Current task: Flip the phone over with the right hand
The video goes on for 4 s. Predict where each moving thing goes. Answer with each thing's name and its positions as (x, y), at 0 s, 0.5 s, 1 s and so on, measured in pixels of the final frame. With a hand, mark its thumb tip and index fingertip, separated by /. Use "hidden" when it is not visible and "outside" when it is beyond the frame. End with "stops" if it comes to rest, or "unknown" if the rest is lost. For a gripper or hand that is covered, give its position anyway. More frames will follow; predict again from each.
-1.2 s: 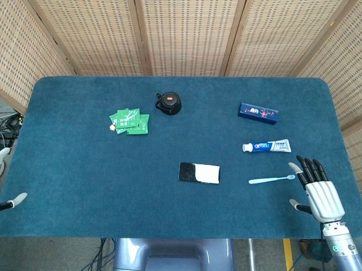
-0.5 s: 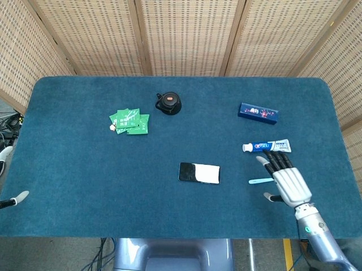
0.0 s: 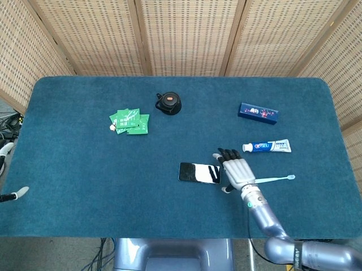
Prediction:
smartphone with black screen and light blue back: (199, 173) (199, 173) (199, 173) (200, 174) (191, 175) (180, 177) (192, 170) (218, 167) (218, 167)
left robot hand: (28, 188)/(13, 143) (27, 186)/(10, 142) (27, 185)/(10, 141) (27, 185)/(10, 141) (27, 186)/(10, 141) (27, 187)/(11, 142) (29, 189)/(14, 144) (31, 192)/(17, 147) (32, 195)/(18, 150)
right robot hand: (222, 189)/(213, 155) (200, 186)/(193, 154) (195, 185)/(190, 158) (194, 185)/(189, 162) (187, 186)/(182, 163) (178, 189)/(171, 164) (194, 181)/(194, 154) (240, 168)/(246, 140) (269, 169)/(279, 134)

